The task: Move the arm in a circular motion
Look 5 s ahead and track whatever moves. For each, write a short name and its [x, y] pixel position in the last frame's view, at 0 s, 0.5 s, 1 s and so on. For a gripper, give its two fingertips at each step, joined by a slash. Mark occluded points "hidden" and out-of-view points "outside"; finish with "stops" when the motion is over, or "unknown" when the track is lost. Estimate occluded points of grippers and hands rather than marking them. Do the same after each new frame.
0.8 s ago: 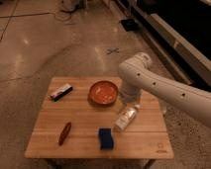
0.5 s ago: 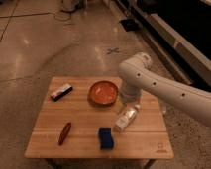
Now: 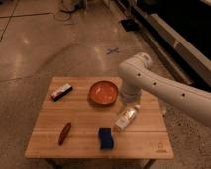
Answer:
robot's right gripper: [134, 103]/[116, 114] [134, 103]/[116, 114] [134, 103]/[116, 114] [138, 98]/[120, 108] [137, 89]/[119, 99] [120, 85]/[105, 95] [102, 87]/[88, 100] [87, 99]/[76, 117] [97, 109]/[89, 130] [128, 105]/[116, 121] [148, 96]/[133, 107]

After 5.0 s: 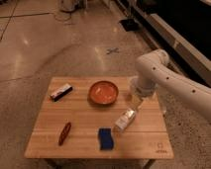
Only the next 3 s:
robot's right gripper: [148, 96]/[133, 107] [138, 84]/[123, 94] [111, 83]/[99, 94] [89, 93]/[79, 109] [94, 103]/[87, 123] [124, 105]/[112, 121] [139, 96]/[125, 108]

